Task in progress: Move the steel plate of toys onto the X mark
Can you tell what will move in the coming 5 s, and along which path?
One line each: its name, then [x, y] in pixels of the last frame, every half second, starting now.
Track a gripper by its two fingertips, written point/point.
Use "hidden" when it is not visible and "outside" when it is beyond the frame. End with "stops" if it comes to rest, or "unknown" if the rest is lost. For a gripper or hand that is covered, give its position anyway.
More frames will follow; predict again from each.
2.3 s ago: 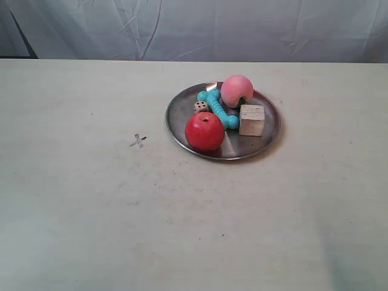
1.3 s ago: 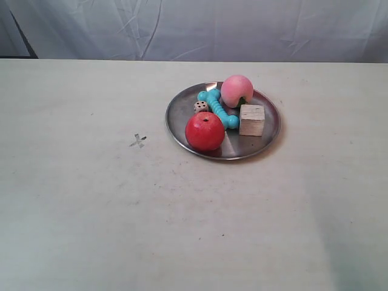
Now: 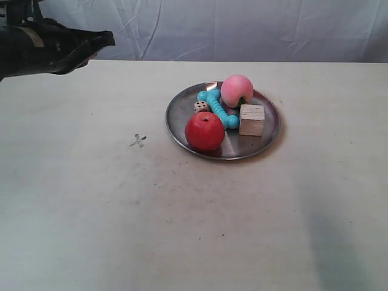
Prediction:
round steel plate of toys: [223, 121] [223, 121] [223, 121] [223, 121] [223, 121] [222, 121] [218, 120] [193, 128] [156, 142] [132, 151] [131, 153]
robot's left gripper: [97, 51]/[97, 51] [121, 89]/[121, 89] [153, 117]/[153, 117] [157, 116]/[166, 106] [167, 127]/[178, 119] [173, 129]/[181, 123] [175, 126]/[177, 125] [162, 127]/[164, 126] [108, 118]/[110, 117] [78, 175]/[82, 173] [77, 174]/[81, 172]
robot's right gripper: outside [308, 98]/[308, 98] [308, 108]/[308, 108] [291, 120]/[303, 127] [275, 126]/[290, 137] [264, 125]/[276, 134] [268, 131]/[270, 133] [257, 124]/[258, 125] [214, 128]/[215, 129] [189, 151]/[191, 152] [188, 148]/[191, 149]

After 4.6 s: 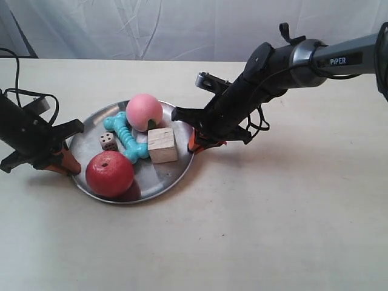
robot's left gripper: [77, 174]/[82, 172] [77, 174]/[82, 171] [69, 173]/[82, 168] [61, 153]/[74, 148] [39, 101]/[39, 101] outside outside stops
robot's right gripper: [188, 150]/[190, 151] [187, 149]/[193, 150] [182, 148]/[199, 152] [193, 139]/[211, 141] [215, 95]/[215, 95] [276, 63]/[277, 63] outside outside outside outside outside

